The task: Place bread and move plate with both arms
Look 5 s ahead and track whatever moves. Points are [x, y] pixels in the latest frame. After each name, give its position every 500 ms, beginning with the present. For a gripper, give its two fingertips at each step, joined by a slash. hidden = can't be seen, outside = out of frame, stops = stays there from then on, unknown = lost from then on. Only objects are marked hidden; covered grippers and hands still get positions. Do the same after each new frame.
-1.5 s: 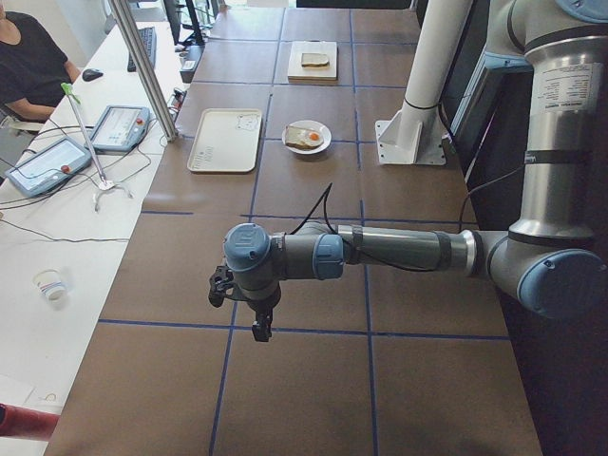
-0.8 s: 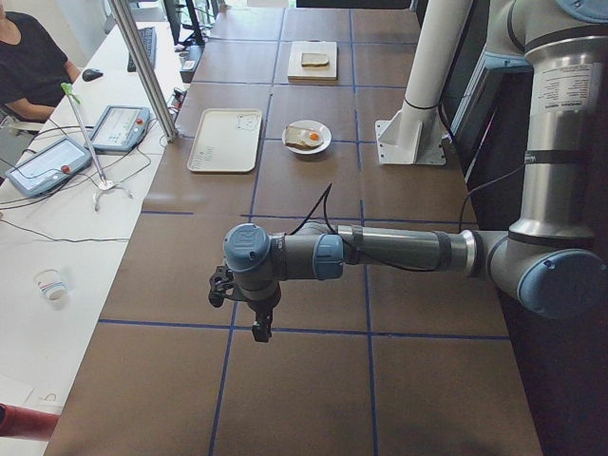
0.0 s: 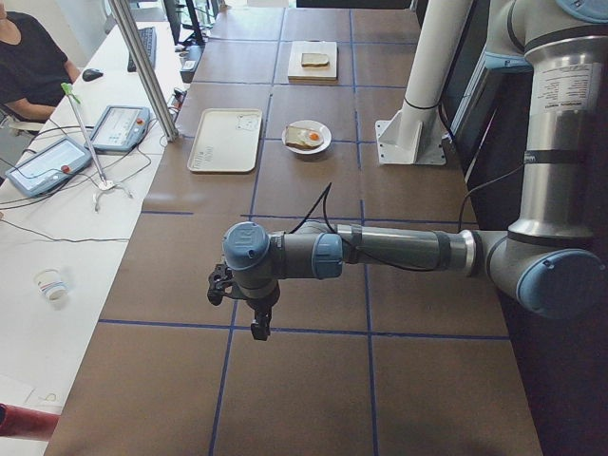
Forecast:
robot's left gripper: [267, 333]/[273, 299] [266, 330]/[272, 296] [259, 325]/[266, 291] [258, 321]/[267, 287] [259, 320]/[267, 287] [258, 318]/[267, 286] [257, 317]/[266, 285] [257, 317]/[266, 284] stops
robot's right gripper: [311, 9]/[312, 3] [309, 8]/[310, 2] [306, 7]/[307, 2] [306, 16]/[308, 11] [310, 36]/[313, 30] [311, 51]/[314, 44] [312, 58]/[314, 51] [313, 60]/[316, 53] stops

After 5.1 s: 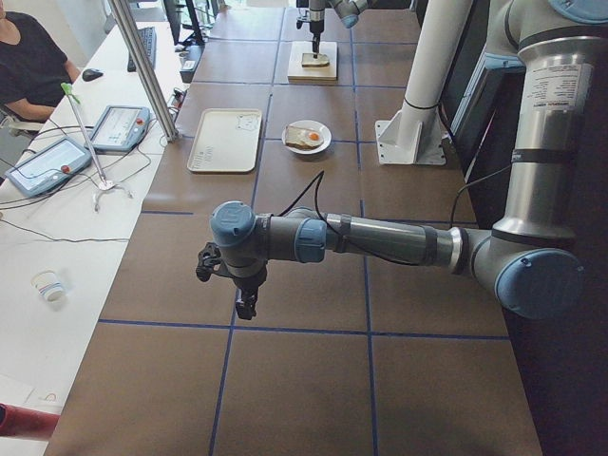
plain bread slice: [315, 60] [315, 60] [313, 59] [307, 58] [300, 57] [294, 71] [300, 93] [303, 110] [305, 121] [306, 132] [306, 133]
robot's right gripper: [316, 63]/[317, 57] [316, 62]/[317, 59] [315, 61]/[316, 60] [314, 58]/[314, 57] [304, 54]/[304, 54] [290, 62]/[290, 62] [298, 90]/[298, 90] [305, 115]/[305, 115] [309, 124]/[309, 124] [310, 127]/[310, 126] [303, 121]/[303, 119]

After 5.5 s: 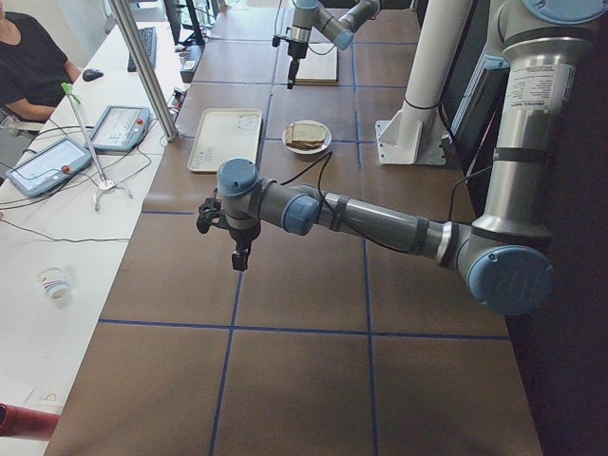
robot's left gripper: [244, 270]/[253, 241] [257, 224]/[260, 197] [270, 195]/[269, 170] [287, 175]/[284, 153] [305, 159]/[302, 144] [312, 157]/[310, 146] [312, 157]/[309, 147] [311, 157]/[309, 148] [313, 157]/[311, 150] [313, 150]/[313, 148] [313, 142]/[313, 140]
robot's right gripper: [290, 94]/[292, 89] [291, 71]/[290, 63] [291, 50]/[288, 41] [294, 33]/[291, 26] [294, 26]/[293, 20] [293, 24]/[292, 18] [293, 21]/[292, 15] [293, 20]/[292, 13] stops

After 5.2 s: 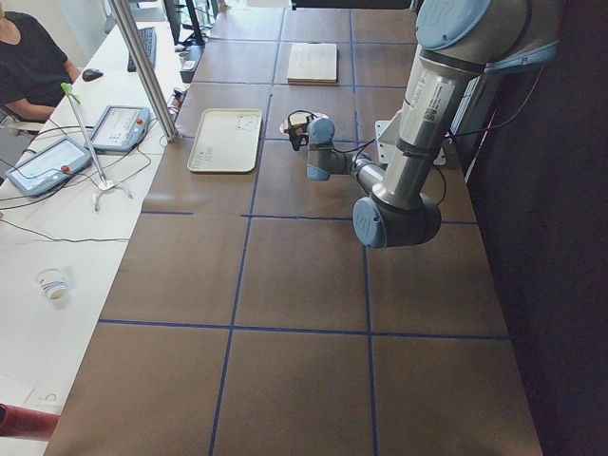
plain bread slice: [303, 122] [283, 106] [260, 105] [238, 115] [220, 125] [221, 130] stops
round white plate: [304, 125] [285, 112] [263, 112] [241, 123] [222, 134] [223, 138] stops
toast with fried egg: [302, 126] [283, 112] [260, 112] [238, 123] [219, 133] [220, 137] stops
robot's left gripper: [312, 135]/[311, 134] [297, 119]/[296, 118] [273, 121]/[272, 120] [242, 132]/[241, 131] [236, 138]/[236, 137] [242, 146]/[235, 135] [239, 152]/[227, 133] [227, 173]/[218, 150] [203, 222]/[201, 195] [199, 278]/[205, 249] [214, 325]/[226, 293]
robot's right gripper: [294, 15]/[292, 8] [295, 15]/[294, 7] [296, 12]/[296, 4] [298, 12]/[297, 4] [297, 12]/[297, 4] [297, 12]/[297, 4] [297, 12]/[296, 4] [298, 12]/[297, 5] [304, 13]/[302, 5] [309, 10]/[307, 3] [311, 9]/[310, 2]

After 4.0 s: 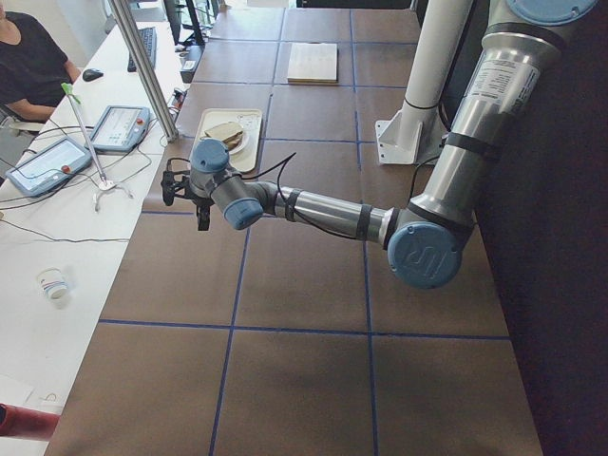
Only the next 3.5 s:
robot's left gripper: [202, 223]/[201, 196] [199, 278]/[206, 249] [215, 326]/[226, 294] [262, 342]/[269, 308] [275, 331]/[283, 297] [276, 334]/[285, 300] stops
robot's right gripper: [304, 13]/[302, 5] [309, 10]/[307, 3] [311, 9]/[310, 2] [311, 10]/[310, 3] [311, 10]/[311, 3] stops

